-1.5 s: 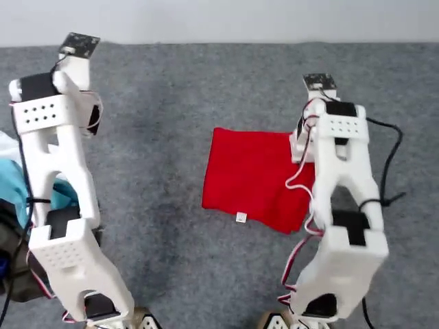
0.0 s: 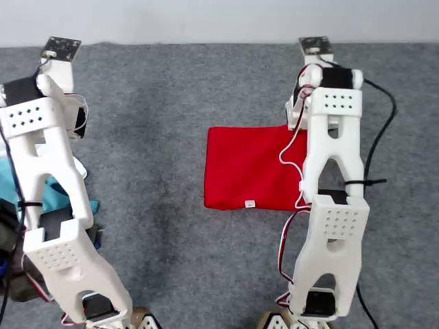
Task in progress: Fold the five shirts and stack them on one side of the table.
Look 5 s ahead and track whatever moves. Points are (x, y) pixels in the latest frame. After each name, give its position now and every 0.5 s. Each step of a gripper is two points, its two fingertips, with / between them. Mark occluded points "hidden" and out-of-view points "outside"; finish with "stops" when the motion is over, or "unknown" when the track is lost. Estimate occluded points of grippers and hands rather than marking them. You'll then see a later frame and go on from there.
red shirt: (259, 168) (259, 168) (259, 169) (296, 180) (348, 196) (354, 189) (338, 173) (332, 167) (332, 167) (338, 168) (371, 177)
left gripper: (80, 137)/(66, 138) (78, 137)/(64, 138) (76, 138)/(62, 138) (75, 138)/(61, 138) (75, 138)/(61, 138) (75, 138)/(61, 138) (75, 138)/(61, 138) (75, 138)/(61, 138) (76, 140)/(62, 141) (76, 143)/(63, 144) (75, 145)/(61, 145)
right gripper: (296, 132)/(305, 132) (291, 149)/(301, 148) (284, 168)/(296, 167) (322, 183)/(333, 180) (380, 191)/(390, 186) (382, 178)/(392, 172) (356, 154)/(366, 149) (338, 158)/(353, 157) (337, 170)/(352, 170) (340, 180)/(354, 181) (384, 187)/(395, 187)

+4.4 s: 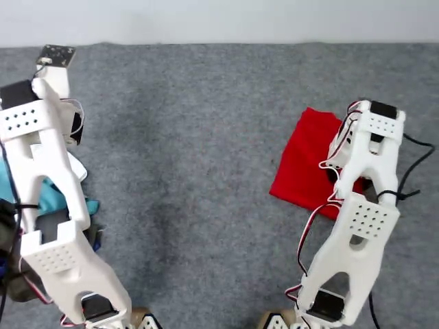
red shirt: (332, 167) (361, 174) (408, 189) (408, 193) stops
teal shirt: (36, 197) (36, 197) (36, 197) (36, 197) (36, 197) (36, 197) (37, 196) (52, 187) (104, 173) (182, 172) (214, 171)
left gripper: (77, 143)/(63, 144) (75, 144)/(61, 145) (75, 147)/(61, 148) (75, 147)/(61, 148) (59, 159)/(45, 160) (44, 194)/(25, 188) (42, 202)/(25, 195) (65, 185)/(57, 182) (112, 153)/(104, 149) (180, 156)/(169, 148) (178, 159)/(163, 151)
right gripper: (331, 178)/(346, 180) (373, 185)/(385, 186) (427, 193)/(437, 193) (437, 188)/(438, 188) (399, 188)/(409, 186) (372, 214)/(385, 213) (370, 219)/(383, 219) (369, 221)/(382, 221) (365, 226)/(378, 226) (361, 231)/(374, 231) (342, 228)/(355, 226)

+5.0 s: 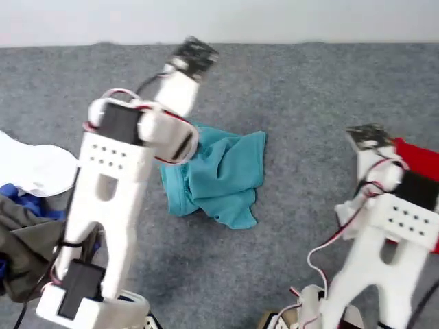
teal shirt: (214, 171) (214, 171) (214, 171) (210, 172) (207, 173) (202, 176) (196, 182) (185, 182) (174, 177) stops
left gripper: (178, 159)/(163, 151) (179, 212)/(163, 197) (176, 210)/(169, 206) (171, 174)/(165, 170) (166, 139)/(160, 135) (154, 125)/(148, 121) (129, 144)/(124, 141) (101, 149)/(95, 146) (94, 132)/(81, 130) (89, 130)/(66, 128) (30, 152)/(7, 149)
right gripper: (342, 228)/(355, 226) (325, 224)/(338, 220) (320, 230)/(333, 226) (320, 230)/(333, 226) (320, 230)/(333, 226) (320, 230)/(333, 226) (320, 230)/(333, 226) (320, 231)/(333, 227) (317, 233)/(330, 229) (293, 231)/(307, 231) (238, 225)/(256, 233)

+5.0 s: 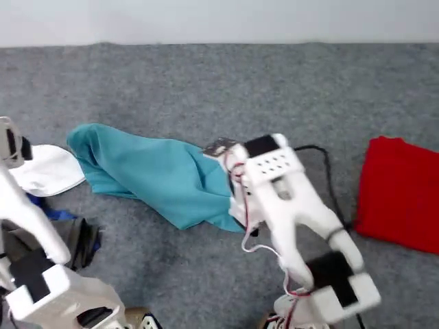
teal shirt: (174, 178) (174, 178) (174, 178) (173, 170) (192, 164) (211, 167) (212, 164) (216, 162) (224, 164) (221, 169) (221, 163)
left gripper: (30, 152)/(7, 149) (25, 155)/(3, 152) (25, 155)/(3, 152) (35, 154)/(12, 150) (82, 164)/(62, 157) (154, 196)/(141, 185) (196, 216)/(186, 204) (180, 185)/(173, 179) (176, 155)/(166, 151) (204, 197)/(195, 186) (193, 185)/(187, 180)
right gripper: (238, 225)/(256, 233) (217, 223)/(233, 232) (226, 225)/(233, 228) (244, 166)/(250, 166) (282, 117)/(287, 115) (305, 107)/(310, 105) (304, 107)/(309, 105) (306, 109)/(312, 107) (322, 117)/(328, 115) (326, 123)/(331, 121) (325, 123)/(331, 121)

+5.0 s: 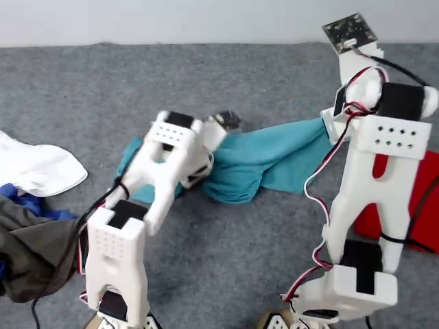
teal shirt: (221, 163) (222, 162) (222, 164) (222, 164) (222, 164) (222, 163) (228, 153) (228, 141) (209, 135) (190, 149) (181, 161)
left gripper: (193, 185)/(187, 180) (195, 164)/(185, 158) (198, 185)/(187, 175) (202, 203)/(191, 181) (202, 203)/(191, 183) (204, 188)/(196, 178) (173, 145)/(168, 141) (119, 86)/(114, 83) (45, 34)/(39, 38) (2, 34)/(0, 36) (2, 51)/(1, 53)
right gripper: (325, 123)/(331, 121) (324, 125)/(329, 123) (324, 125)/(329, 123) (324, 125)/(329, 123) (324, 125)/(329, 123) (324, 124)/(330, 122) (338, 118)/(343, 116) (351, 109)/(357, 107) (369, 101)/(381, 97) (390, 120)/(408, 115) (368, 142)/(378, 141)

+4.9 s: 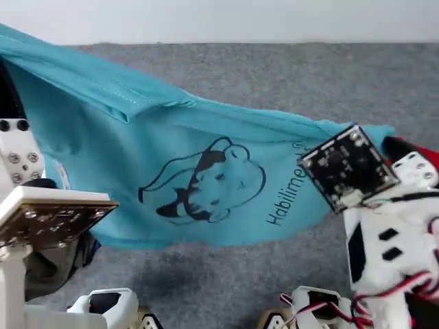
teal shirt: (184, 162) (171, 158) (187, 184) (203, 210) (219, 236) (221, 234) stops
left gripper: (0, 48)/(0, 50) (10, 63)/(3, 64) (74, 124)/(65, 119) (139, 185)/(128, 175) (203, 245)/(191, 230) (203, 234)/(191, 221) (203, 222)/(192, 212) (205, 217)/(196, 208) (220, 234)/(210, 223) (234, 252)/(224, 237) (230, 255)/(223, 239)
right gripper: (377, 140)/(387, 138) (333, 152)/(340, 149) (340, 176)/(346, 175) (347, 199)/(353, 200) (354, 223)/(359, 226) (355, 224)/(359, 228) stops

